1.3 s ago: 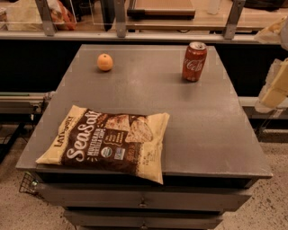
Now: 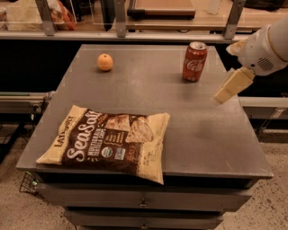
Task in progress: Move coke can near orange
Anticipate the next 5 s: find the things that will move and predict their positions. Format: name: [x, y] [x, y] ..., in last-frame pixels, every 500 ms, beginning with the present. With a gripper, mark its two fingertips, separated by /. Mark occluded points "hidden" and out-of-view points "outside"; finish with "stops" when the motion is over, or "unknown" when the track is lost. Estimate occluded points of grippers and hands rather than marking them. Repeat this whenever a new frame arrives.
red Coca-Cola can: [194, 62] [194, 62] [194, 62] [194, 62] [194, 60] [197, 53] [197, 52] [190, 52] [169, 50] [150, 51] [137, 54]
robot gripper with yellow fingers: [216, 100]/[228, 49] [202, 89]/[224, 48] [189, 78]/[219, 47] [182, 71]/[209, 47] [179, 65]/[191, 50] [184, 56]/[195, 45] [185, 54]/[196, 44] [179, 54]/[189, 44] [158, 53]/[169, 42] [139, 54]/[149, 42] [126, 57]/[136, 45]

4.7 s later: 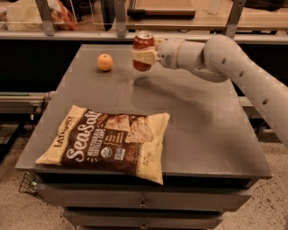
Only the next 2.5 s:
red Coca-Cola can: [144, 51] [134, 55] [129, 57] [127, 56] stops
robot gripper with yellow fingers: [132, 54]/[142, 43] [124, 58]/[133, 46] [118, 59]/[127, 48] [117, 58]/[126, 47] [116, 62]/[133, 45] [117, 66]/[142, 44]

